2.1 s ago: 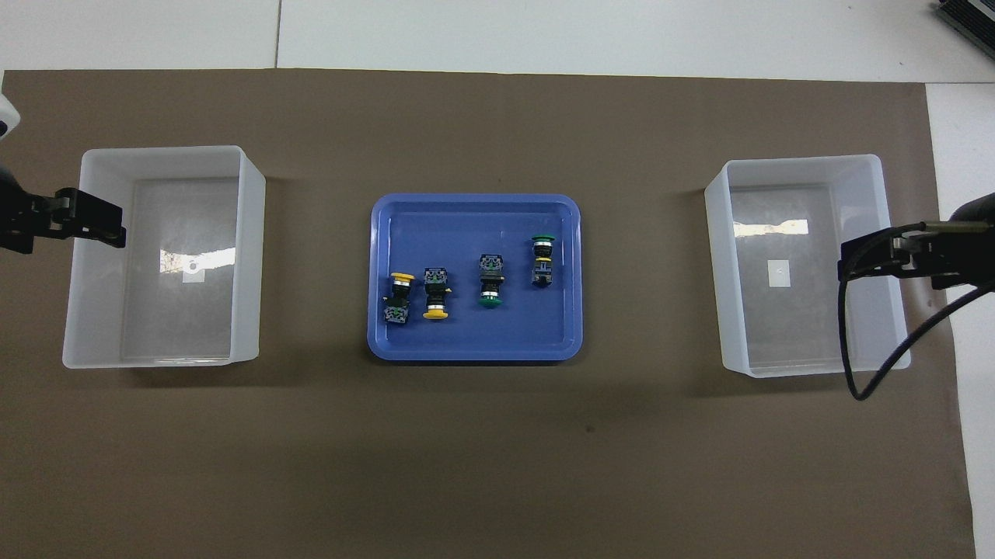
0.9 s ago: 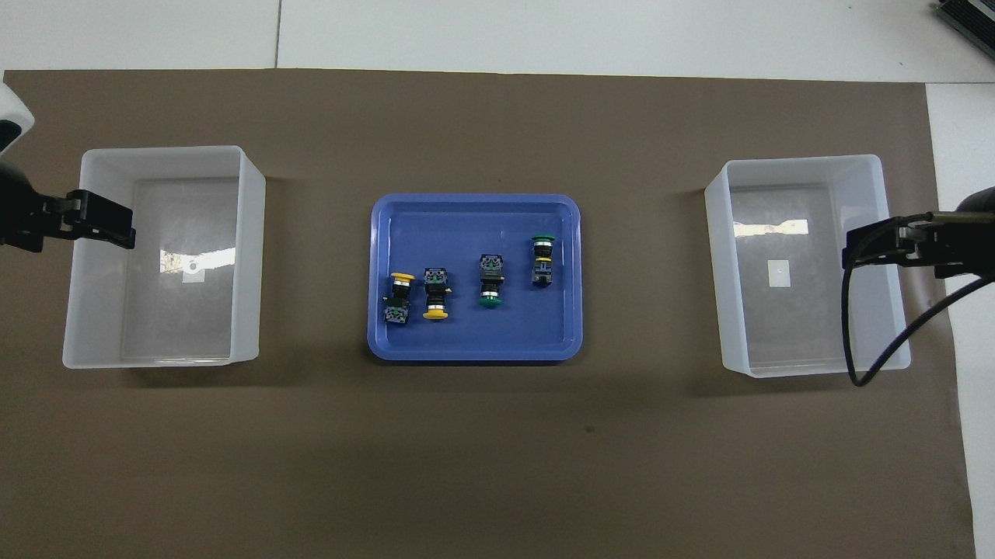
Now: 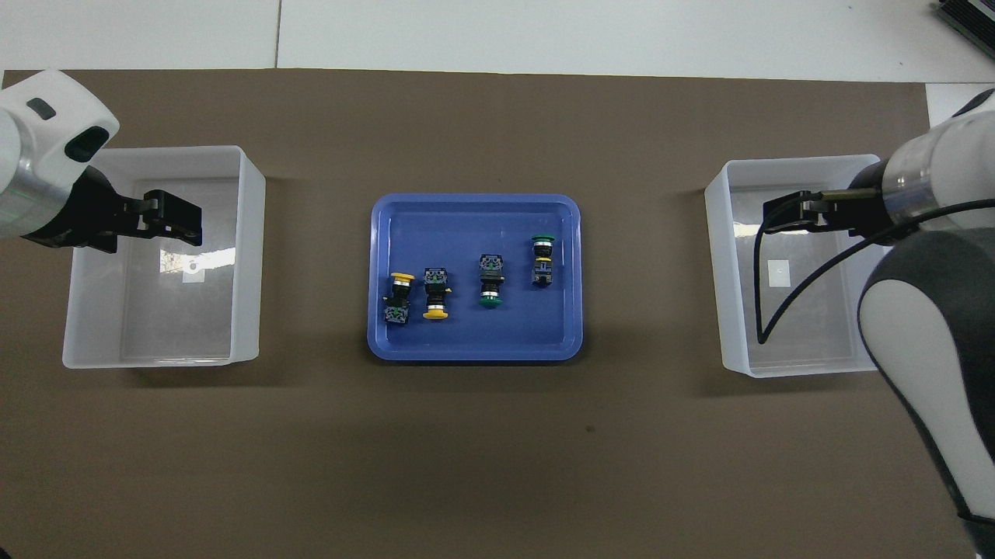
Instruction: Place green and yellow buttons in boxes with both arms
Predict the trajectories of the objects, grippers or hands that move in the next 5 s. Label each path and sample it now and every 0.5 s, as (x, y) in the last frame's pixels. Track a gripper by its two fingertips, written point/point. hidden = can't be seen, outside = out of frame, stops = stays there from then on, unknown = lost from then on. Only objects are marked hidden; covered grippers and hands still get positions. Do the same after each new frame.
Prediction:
green push button: (543, 261) (543, 261) (543, 261) hidden hidden hidden hidden (635, 218) (692, 219) (769, 246) (811, 285)
robot's left gripper: (212, 232)/(134, 244) (302, 230)/(234, 248) (343, 237)/(279, 251) (354, 243)/(293, 257) (358, 244)/(297, 257) (355, 244)/(293, 256) (354, 244)/(293, 255) (374, 244)/(312, 253) (425, 255)/(367, 259) (451, 267)/(396, 265) (461, 276)/(407, 272)
robot's right gripper: (817, 220)/(742, 219) (699, 220)/(632, 220) (619, 239)/(558, 242) (584, 251)/(528, 257) (568, 261)/(524, 266) (555, 268)/(534, 270) (568, 253)/(549, 254) (664, 229)/(642, 228) (769, 241)/(746, 242) (820, 274)/(799, 277) (823, 299)/(804, 302)

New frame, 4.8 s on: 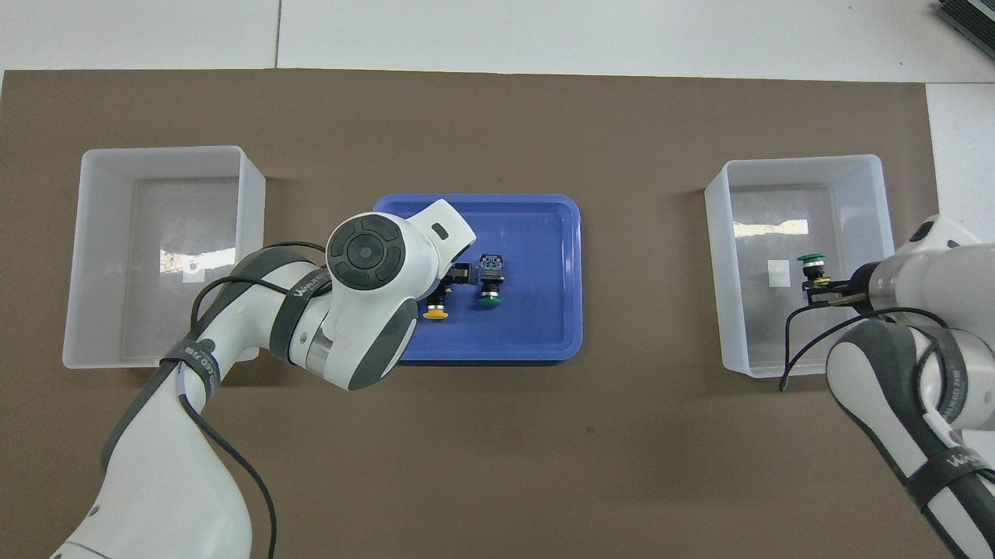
yellow push button: (435, 293) (435, 293) (435, 293) (433, 293) (429, 289) (418, 274) (319, 234) (179, 218) (158, 230) (198, 237) (216, 239)
green push button: (491, 281) (491, 281) (491, 281) (491, 281) (491, 281) (491, 281) (491, 281) (491, 281) hidden hidden (679, 247)
green push button: (815, 281) (808, 289) (801, 297) (801, 297) hidden hidden (801, 297) (801, 297) (801, 297) (801, 297) hidden
robot's left gripper: (458, 272)/(403, 268) (465, 279)/(414, 274) (461, 284)/(418, 279) (452, 283)/(426, 280) (447, 278)/(421, 275) (385, 234)/(354, 234) (253, 204)/(219, 205) (174, 207)/(141, 206) (193, 225)/(163, 225) (225, 226)/(198, 226) (231, 224)/(195, 224)
robot's right gripper: (831, 290)/(811, 293) (831, 299)/(795, 304) (867, 273)/(814, 280) (833, 245)/(770, 252) (722, 256)/(663, 259) (631, 261)/(576, 263) (559, 260)/(505, 263) (527, 263)/(480, 269) (518, 276)/(476, 282) (533, 259)/(510, 261) (655, 246)/(629, 247)

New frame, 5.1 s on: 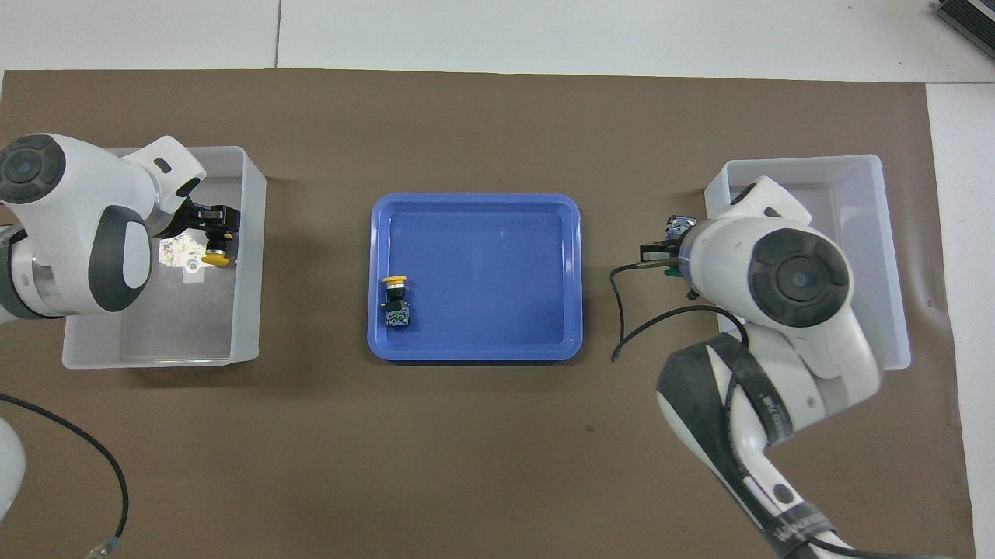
yellow push button: (396, 301) (396, 301) (396, 301) (396, 301) (396, 301) (396, 301) (396, 301) (396, 301) hidden hidden (359, 254)
green push button: (679, 247) (798, 266) (787, 284) (773, 286) (765, 293) stops
robot's left gripper: (231, 222)/(184, 222) (215, 195)/(156, 192) (322, 200)/(264, 202) (387, 256)/(336, 261) (408, 285)/(361, 290) (414, 292)/(370, 298) (422, 293)/(382, 299) (425, 300)/(389, 306) (419, 302)/(394, 306) (412, 293)/(386, 297) (353, 240)/(324, 249)
robot's right gripper: (700, 246)/(673, 248) (813, 265)/(787, 271) (801, 283)/(778, 290) (786, 283)/(761, 291) (830, 271)/(775, 287) (883, 243)/(815, 246) (895, 237)/(819, 229) (908, 264)/(826, 252) (917, 269)/(834, 257) (916, 267)/(834, 255) (909, 261)/(827, 249)

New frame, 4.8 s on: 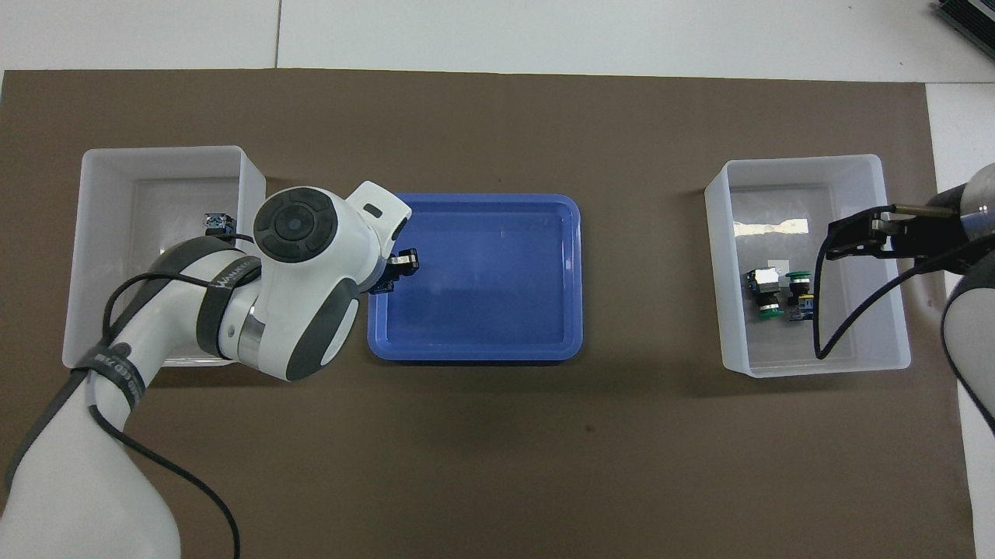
yellow push button: (382, 269) (309, 222) (197, 208) (148, 236) (168, 252) (177, 256) stops
robot's left gripper: (380, 260)/(353, 266) (280, 217)/(250, 224) (162, 219)/(131, 221) (164, 243)/(135, 244) (183, 259)/(156, 260) (187, 252)/(145, 253) (163, 233)/(118, 233) (136, 221)/(85, 220) (85, 234)/(23, 231) (95, 241)/(9, 236) (105, 240)/(18, 231)

